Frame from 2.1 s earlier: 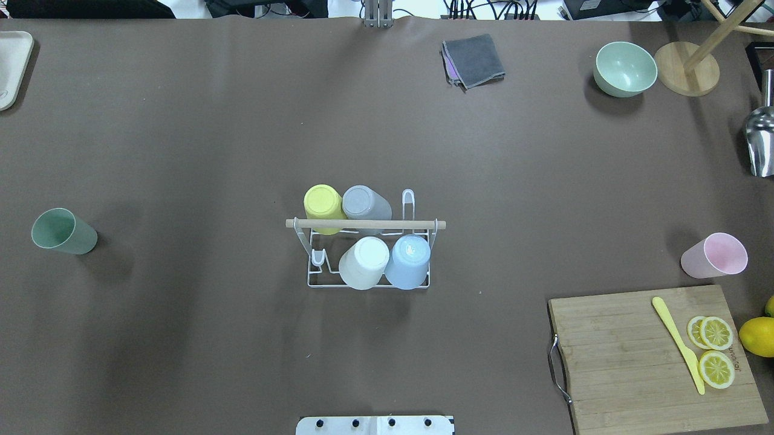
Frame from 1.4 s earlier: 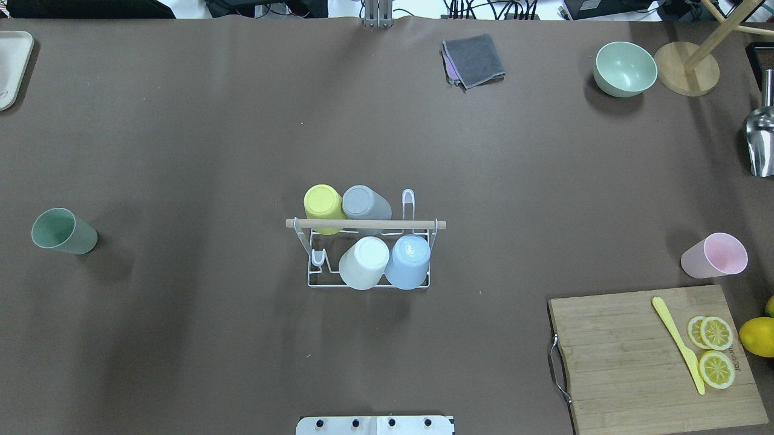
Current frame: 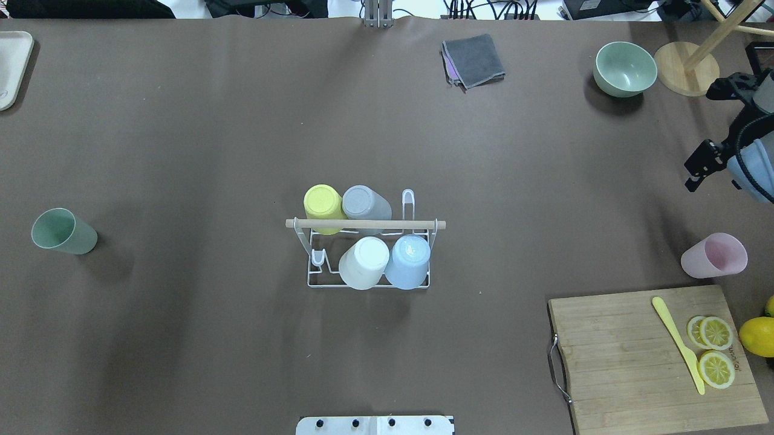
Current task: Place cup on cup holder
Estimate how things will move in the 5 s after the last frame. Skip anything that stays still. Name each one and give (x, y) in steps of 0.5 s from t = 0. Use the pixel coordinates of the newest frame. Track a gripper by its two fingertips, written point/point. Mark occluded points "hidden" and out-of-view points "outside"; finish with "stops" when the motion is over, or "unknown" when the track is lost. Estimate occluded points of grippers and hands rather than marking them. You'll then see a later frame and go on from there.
pink cup: (714, 256) (714, 256) (714, 256) (714, 256) (714, 256) (714, 256) (714, 256) (714, 258) (715, 255) (710, 232) (692, 204)
robot's left gripper: outside outside outside outside outside outside outside outside outside outside/(40, 98) (24, 128)/(78, 120)
robot's right gripper: (690, 187)/(734, 184) (687, 202)/(730, 198) (687, 214)/(730, 211) (684, 236)/(725, 232) (687, 251)/(728, 246) (686, 258)/(726, 254) (684, 265)/(724, 260) (690, 269)/(721, 266) (690, 267)/(721, 263) (689, 240)/(717, 235) (671, 212)/(693, 204)

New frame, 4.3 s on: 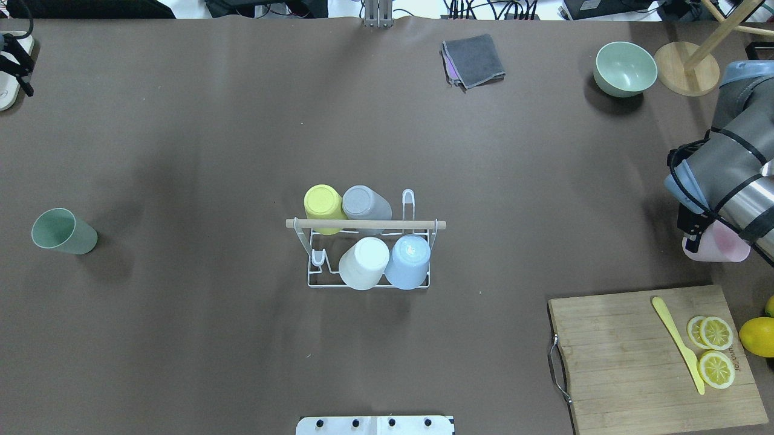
pink cup: (716, 242) (699, 210) (675, 194) (653, 177) (642, 149) (627, 133) (612, 117) (590, 111) (562, 112) (520, 113) (485, 131)
robot's left gripper: outside/(21, 89) (17, 122)/(71, 114) (46, 146)/(95, 130) (35, 165)/(85, 151) (22, 179)/(73, 164) (12, 192)/(65, 179) (15, 195)/(69, 181) (21, 201)/(73, 186) (26, 215)/(77, 201) (27, 231)/(79, 217) (34, 244)/(82, 233)
robot's right gripper: (691, 249)/(720, 244) (678, 221)/(702, 213) (651, 199)/(670, 192) (627, 176)/(638, 173) (629, 149)/(628, 151) (631, 125)/(618, 128) (615, 118)/(591, 110) (588, 123)/(555, 103) (556, 130)/(526, 100) (523, 129)/(499, 94) (487, 147)/(464, 111)

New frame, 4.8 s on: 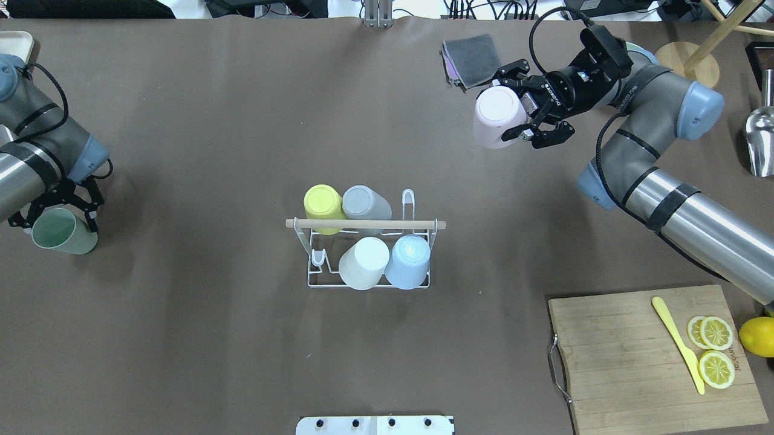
pink cup: (499, 117) (470, 145) (438, 166) (422, 179) (413, 190) (409, 195) (408, 203) stops
green cup: (64, 232) (64, 235) (59, 217) (56, 176) (67, 139) (77, 115) (80, 110) (95, 98) (127, 79) (174, 66) (200, 70)
robot's left gripper: (29, 239)/(81, 226) (38, 247)/(79, 237) (36, 236)/(77, 226) (33, 191)/(70, 180) (52, 146)/(81, 133) (68, 118)/(92, 107) (76, 106)/(94, 102) (73, 96)/(90, 100) (120, 72)/(139, 77) (180, 58)/(195, 60) (196, 48)/(206, 47)
robot's right gripper: (504, 133)/(481, 97) (470, 166)/(446, 130) (438, 186)/(416, 150) (424, 195)/(402, 160) (412, 210)/(389, 175) (409, 214)/(387, 179) (417, 217)/(388, 170) (429, 201)/(400, 153) (471, 182)/(437, 136) (490, 146)/(455, 111) (504, 138)/(480, 118)

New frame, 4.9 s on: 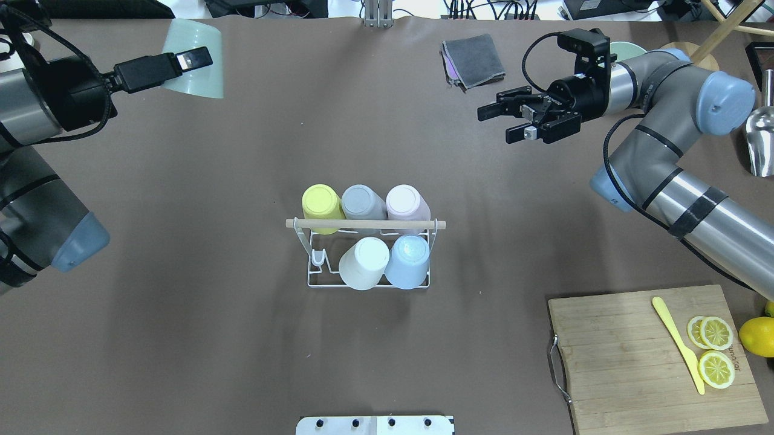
green cup: (193, 59) (226, 114) (259, 168) (287, 214) (291, 219) (295, 207) (299, 204) (300, 213) (303, 228) stops
robot's left gripper: (197, 53)/(207, 52) (210, 64)/(219, 64) (264, 151)/(278, 160) (282, 208)/(304, 223) (284, 201)/(307, 214) (286, 191)/(312, 201) (287, 189)/(314, 199) (288, 201)/(314, 212) (291, 216)/(317, 226) stops
robot's right gripper: (502, 136)/(476, 115) (515, 146)/(500, 132) (573, 166)/(564, 160) (638, 196)/(643, 201) (672, 219)/(697, 229) (706, 222)/(745, 218) (721, 196)/(764, 183) (745, 181)/outside (772, 190)/outside outside outside

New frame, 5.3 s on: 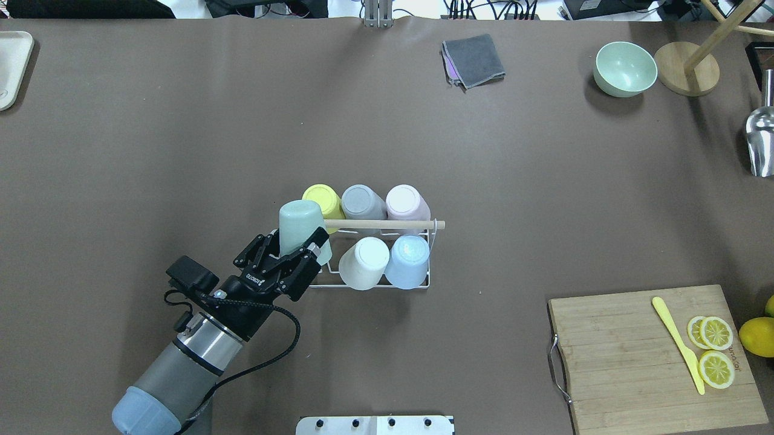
green cup: (305, 233) (307, 252) (308, 271) stops
robot's left gripper: (292, 219)/(318, 229) (286, 219)/(320, 232) (280, 209)/(314, 221) (268, 178)/(303, 188) (217, 127)/(257, 136) (150, 119)/(192, 132) (94, 109)/(136, 121) (22, 111)/(69, 125) outside outside outside

